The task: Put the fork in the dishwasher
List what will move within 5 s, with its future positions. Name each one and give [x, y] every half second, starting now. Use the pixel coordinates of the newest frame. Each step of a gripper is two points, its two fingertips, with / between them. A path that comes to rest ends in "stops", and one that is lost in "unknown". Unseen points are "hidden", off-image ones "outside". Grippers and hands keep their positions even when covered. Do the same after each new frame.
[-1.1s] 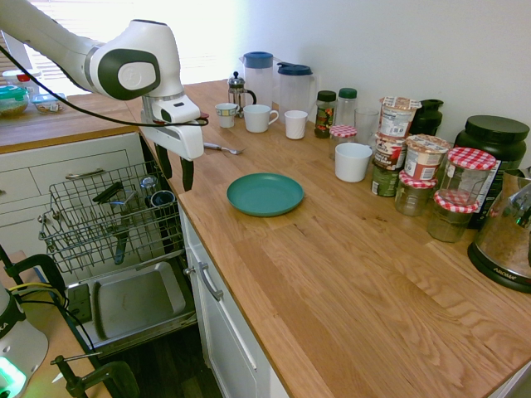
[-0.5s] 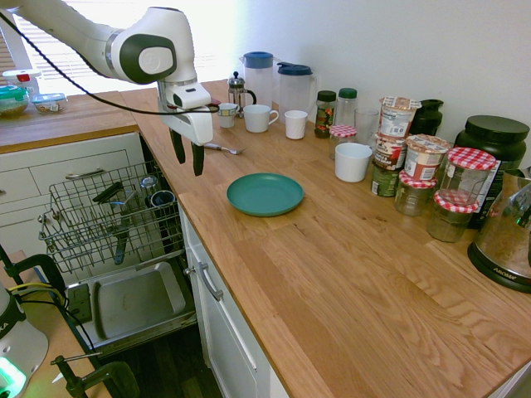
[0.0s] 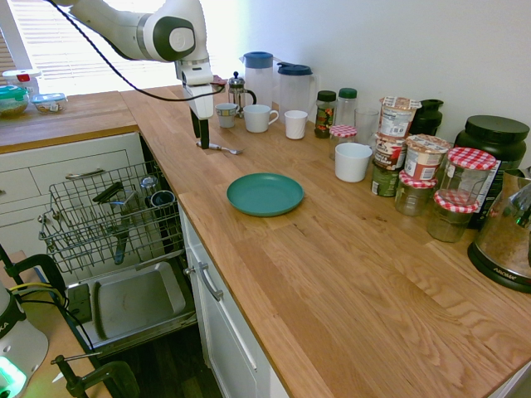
silver fork: [219, 148] [219, 148] [219, 148] [219, 148] [219, 148] [219, 148] [219, 148] [219, 148] [221, 147] [208, 129] [184, 113]
robot gripper: [198, 138]/[205, 148] [212, 131]/[215, 141] [212, 122]/[207, 131] [216, 129]/[208, 140] [222, 141]/[212, 150] [223, 144]/[212, 154] [222, 146]/[213, 154] [222, 148]/[216, 152] [223, 148]/[221, 149] [210, 129]/[208, 131] [186, 114]/[184, 116]

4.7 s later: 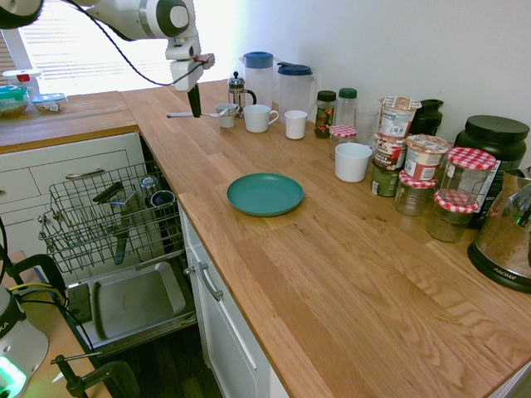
silver fork: [197, 114] [173, 112] [153, 111] [120, 133] [94, 156] [97, 179] [100, 201] [103, 221] [109, 231] [113, 236] [114, 238]
robot gripper: [198, 115]/[197, 117] [175, 113]/[174, 115] [156, 113]/[155, 115] [124, 133]/[123, 135] [99, 156]/[97, 158] [101, 179]/[99, 181] [103, 202]/[101, 204] [106, 221]/[105, 223] [111, 229]/[109, 231] [112, 229]/[111, 235] [112, 222]/[112, 231]

